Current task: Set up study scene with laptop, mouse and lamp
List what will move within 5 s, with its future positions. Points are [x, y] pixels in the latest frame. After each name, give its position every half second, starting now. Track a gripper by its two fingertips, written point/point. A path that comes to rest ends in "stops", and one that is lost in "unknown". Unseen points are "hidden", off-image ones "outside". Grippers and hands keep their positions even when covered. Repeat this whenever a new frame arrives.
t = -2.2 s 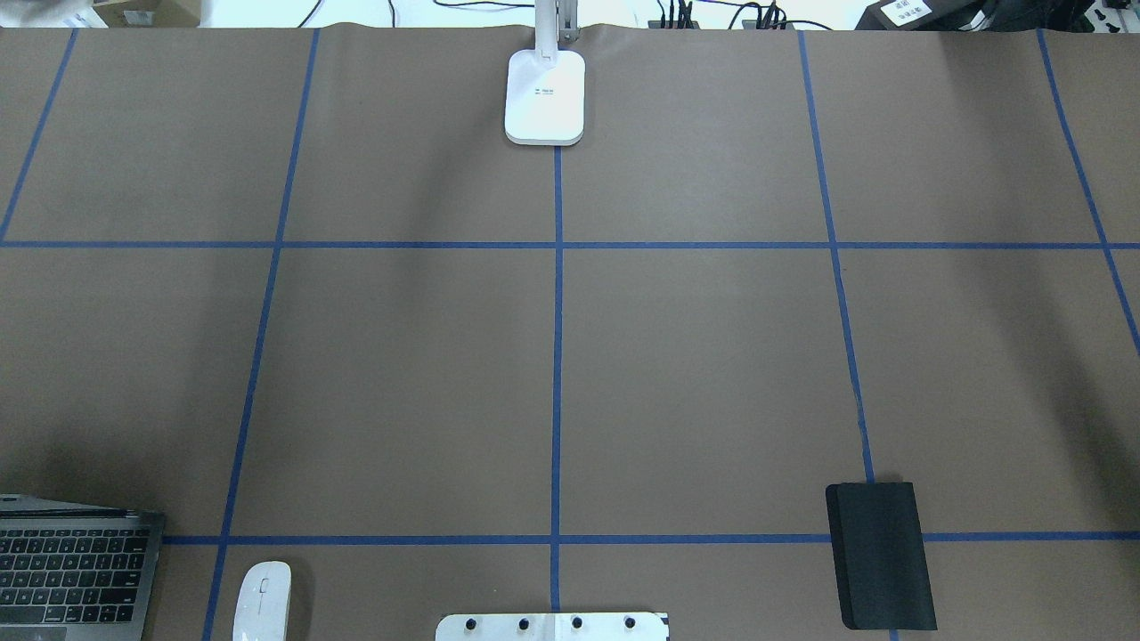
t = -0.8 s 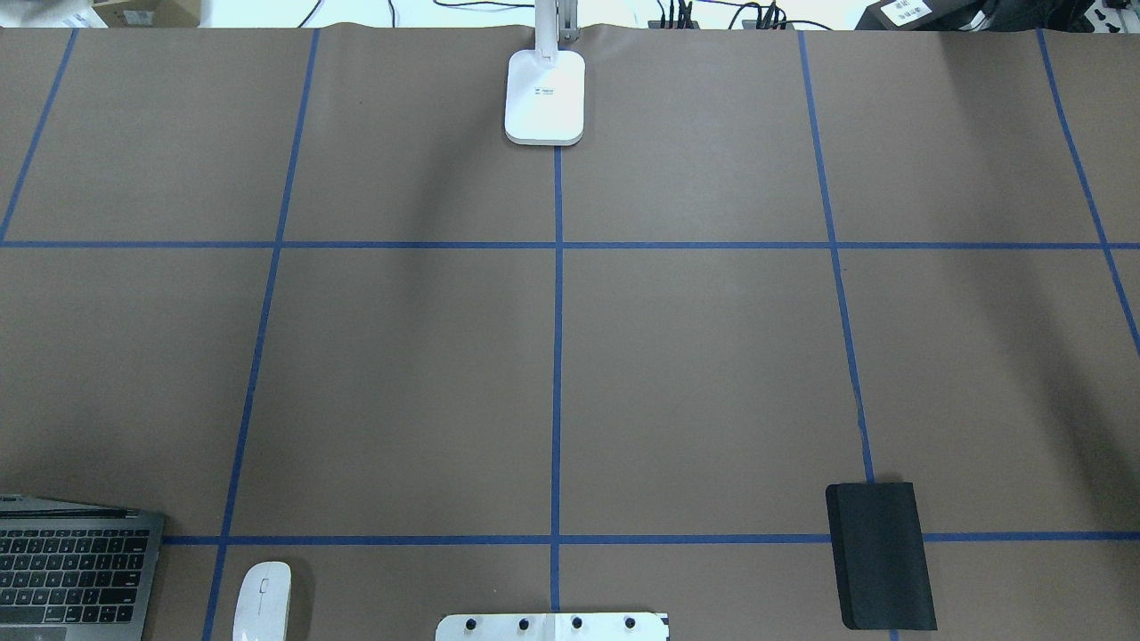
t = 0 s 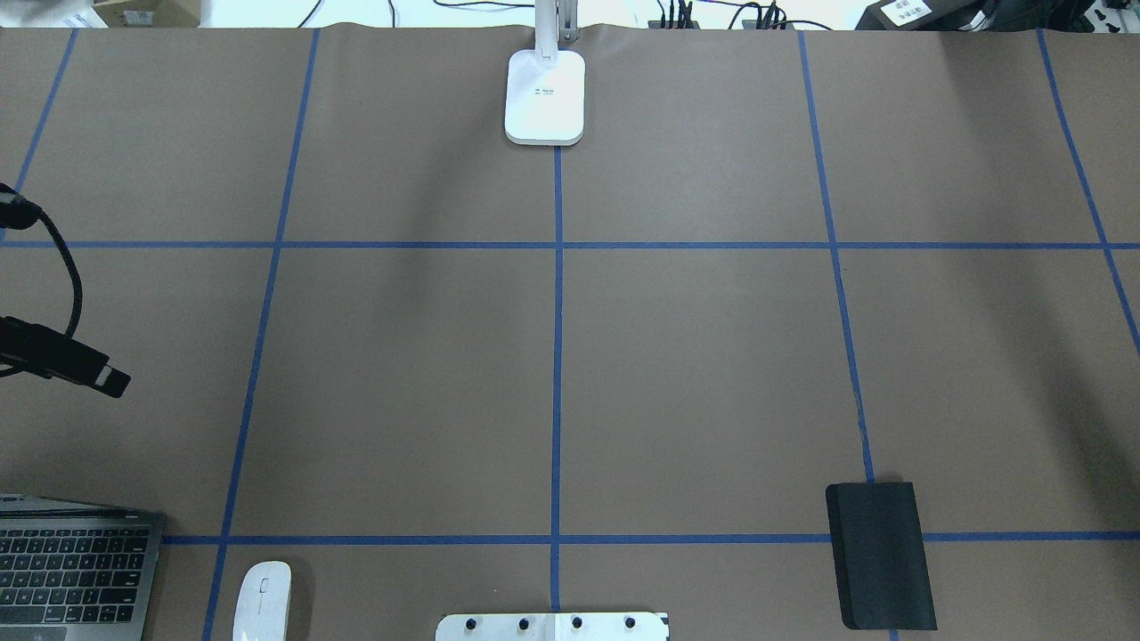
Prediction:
robot's left gripper: [58, 368]/[121, 386] [60, 386]/[101, 432] [62, 404]/[95, 456] [49, 449]/[77, 497] [62, 455]/[82, 510] [57, 465]/[71, 526] [55, 477]/[63, 542] [57, 479]/[57, 548] [47, 486]/[41, 557] [42, 482]/[30, 547] [29, 472]/[12, 532]

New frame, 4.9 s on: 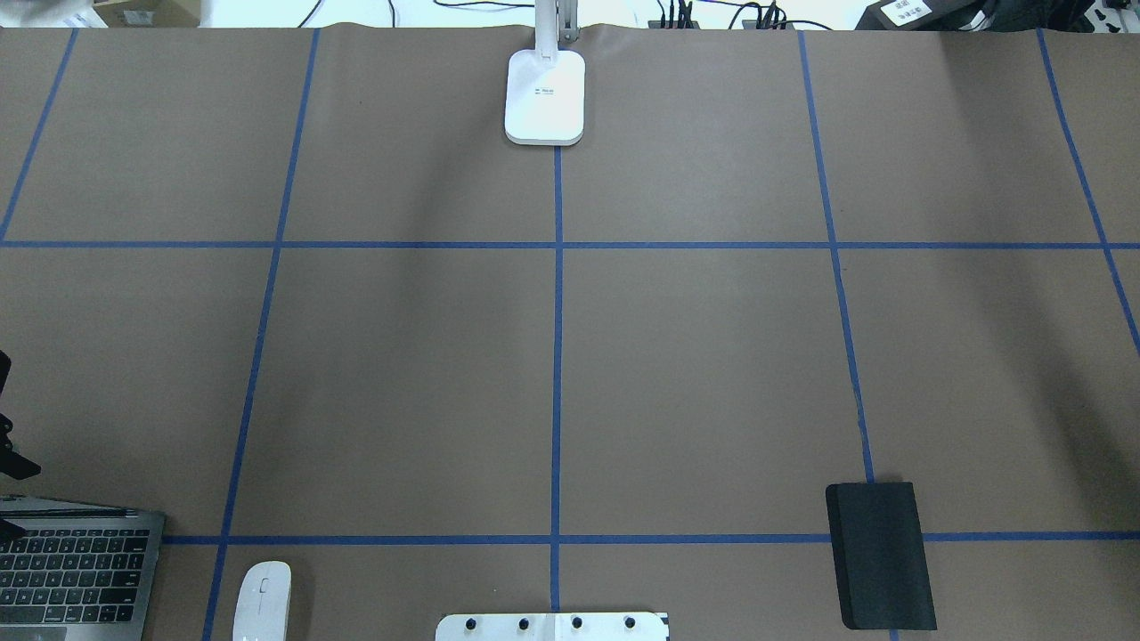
open grey laptop: [36, 589] [36, 589] [36, 587] [39, 582] [40, 559] [55, 516] [148, 418] [214, 355] [276, 299] [320, 281] [355, 267]
robot's left gripper: [33, 474]/[16, 537] [22, 467]/[5, 518] [17, 473]/[3, 506] [13, 483]/[11, 488] [14, 464]/[12, 469] [2, 419]/outside [128, 311]/[126, 316] [207, 228]/[206, 233] [302, 198]/[302, 203] [354, 179]/[354, 184] [389, 155]/[389, 160]

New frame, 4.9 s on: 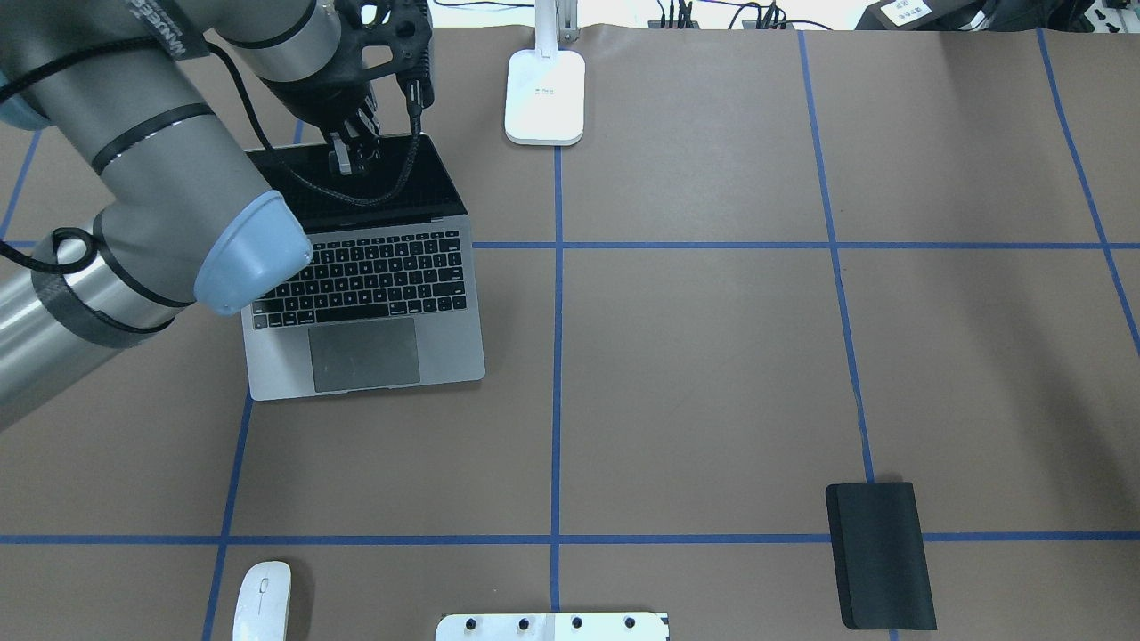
open grey laptop: [353, 267] [364, 265] [391, 241] [405, 227] [410, 227] stops
robot's left gripper: [382, 157]/[382, 161] [420, 158]/[420, 162] [442, 137]/[442, 141] [464, 126]/[464, 130] [469, 136]/[469, 140] [465, 137]/[465, 141] [464, 128]/[465, 153] [455, 107]/[461, 165] [374, 147]/[388, 210] [242, 193]/[288, 254] [121, 204]/[183, 250]
robot's right gripper: outside outside outside outside outside outside outside outside [1112, 313]/outside [966, 372]/[1028, 375] [881, 433]/[940, 436]

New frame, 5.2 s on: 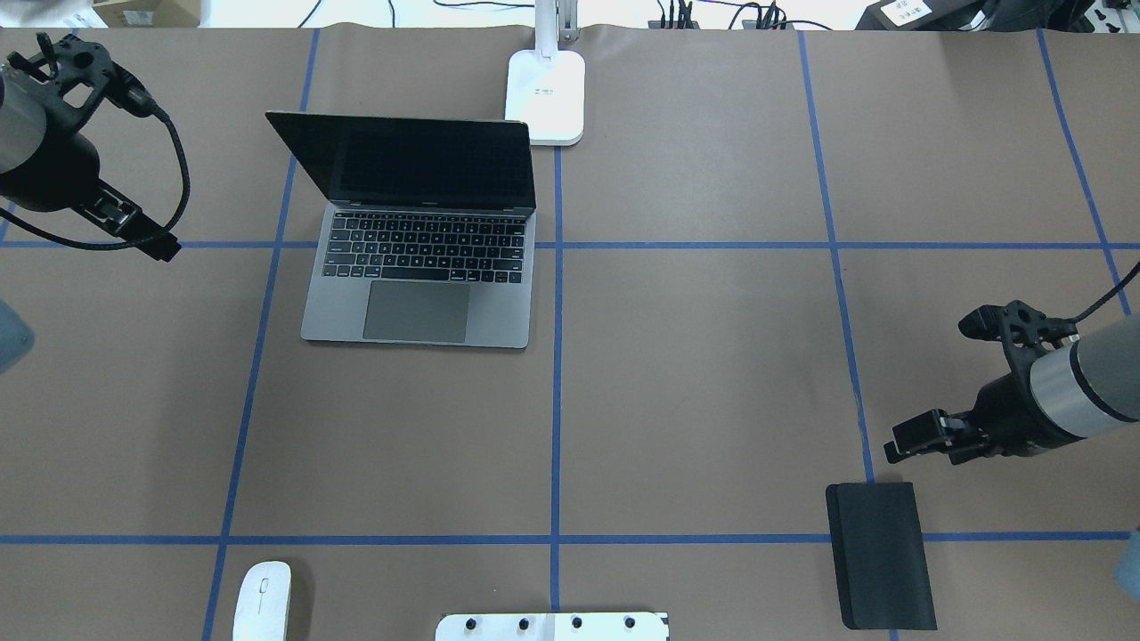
black mouse pad: [880, 556] [880, 556] [880, 556] [880, 556] [880, 556] [880, 556] [881, 557] [877, 520] [870, 470] [864, 421] [813, 318]
robot's left gripper: [110, 208]/[173, 252] [107, 211]/[169, 255] [106, 213]/[168, 257] [102, 218]/[163, 262] [101, 222]/[161, 266] stops
robot's right gripper: [888, 452]/[947, 455] [895, 493]/[951, 492] [889, 535]/[939, 531] [892, 549]/[937, 545] [900, 553]/[933, 549] [908, 553]/[931, 551] [912, 555]/[926, 554] [918, 556]/[920, 556] [906, 527]/[907, 527] [895, 443]/[896, 443] [832, 314]/[833, 314]

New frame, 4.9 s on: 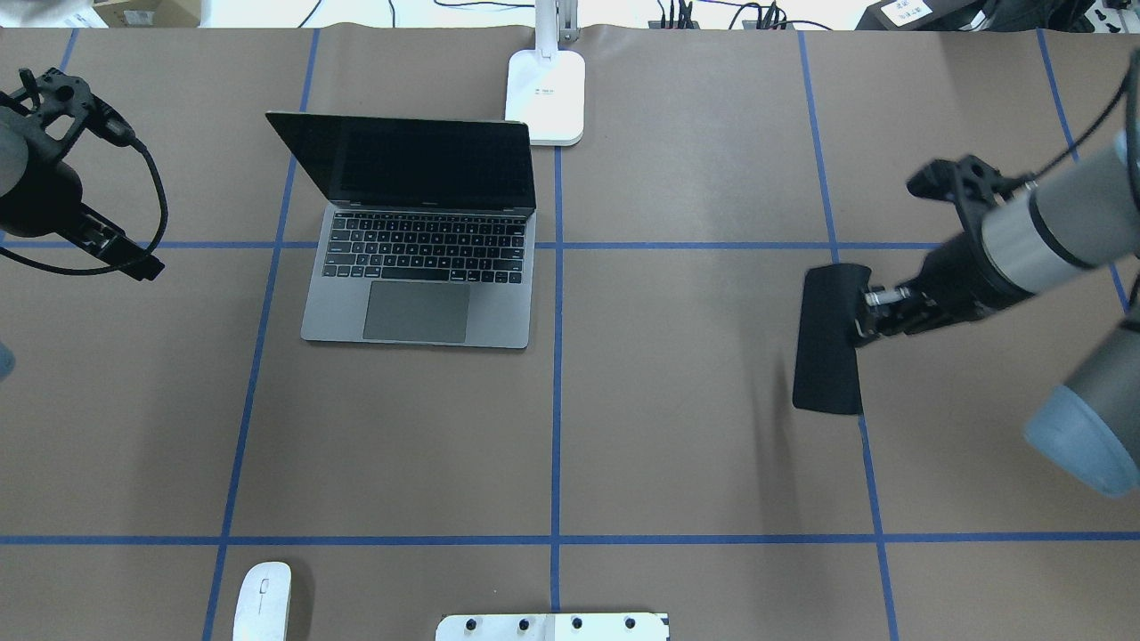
black mouse pad: [830, 338] [756, 253] [691, 214] [675, 214] [648, 247] [639, 258] stops
robot's left gripper: [97, 227]/[156, 271] [95, 230]/[154, 272] [93, 233]/[155, 272] [93, 235]/[156, 272] [93, 237]/[164, 264] [125, 319]/[204, 330] [179, 469]/[255, 472] [195, 545]/[272, 545] [215, 581]/[291, 583] [226, 598]/[299, 602] [233, 600]/[298, 604]
robot's right gripper: [851, 342]/[852, 342] [768, 242]/[769, 242] [700, 192]/[702, 192] [689, 193]/[692, 193] [678, 178]/[728, 172] [746, 169]/[814, 157] [787, 165]/[857, 149] [784, 171]/[853, 155] [783, 176]/[853, 161] [784, 187]/[853, 170] [780, 193]/[850, 176]

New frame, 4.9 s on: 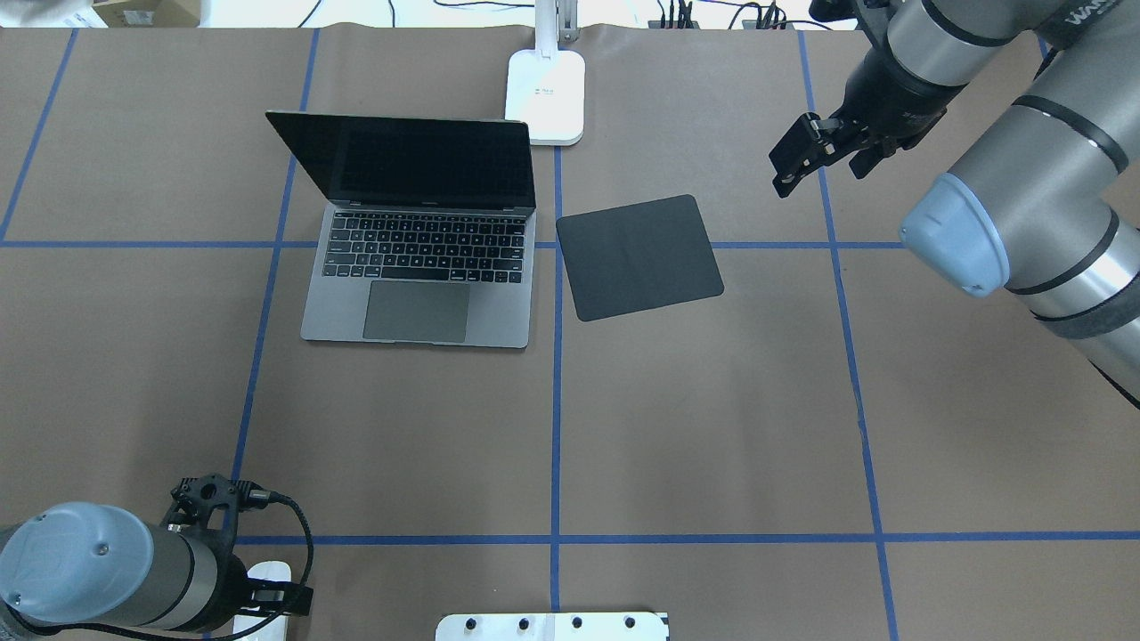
white computer mouse: [262, 607] [262, 607] [262, 607] [264, 606] [266, 601] [270, 580] [276, 556] [346, 457] [416, 358] [493, 284] [559, 243]
robot's left gripper: [232, 600]/[299, 604] [238, 600]/[296, 604] [238, 600]/[295, 604] [242, 600]/[293, 603] [246, 600]/[293, 603] [252, 603]/[299, 606] [259, 542]/[305, 546] [347, 435]/[393, 439] [388, 331]/[434, 335] [476, 269]/[521, 271] [537, 234]/[581, 236]
robot's right gripper: [781, 192]/[851, 175] [779, 195]/[848, 178] [776, 199]/[845, 181] [773, 203]/[842, 184] [772, 204]/[841, 185] [773, 205]/[842, 185] [777, 206]/[847, 188] [784, 209]/[853, 191] [801, 206]/[870, 189] [826, 199]/[896, 184] [862, 201]/[934, 188]

